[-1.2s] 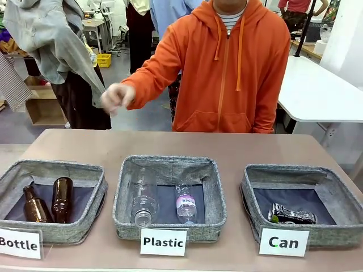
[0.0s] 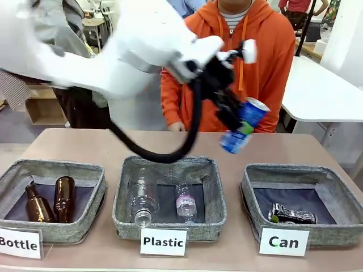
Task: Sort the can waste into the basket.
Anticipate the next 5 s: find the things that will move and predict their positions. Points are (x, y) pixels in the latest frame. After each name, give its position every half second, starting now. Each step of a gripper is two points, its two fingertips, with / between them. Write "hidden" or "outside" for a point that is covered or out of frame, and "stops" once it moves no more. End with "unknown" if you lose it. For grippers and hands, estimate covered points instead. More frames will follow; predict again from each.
blue can: (244, 125) (269, 147) (294, 170) (282, 196) stops
robot's left gripper: (256, 135)/(256, 127) (315, 177)/(314, 167) (306, 187)/(310, 172) (302, 188)/(308, 171) (302, 183)/(309, 163) (277, 145)/(276, 131) (204, 113)/(207, 110) (103, 73)/(112, 80) (73, 106)/(88, 116) (74, 103)/(89, 113) (75, 104)/(90, 113)
robot's right gripper: outside outside outside outside outside outside (331, 122)/(334, 86) (267, 133)/(268, 99) (259, 139)/(258, 114) stops

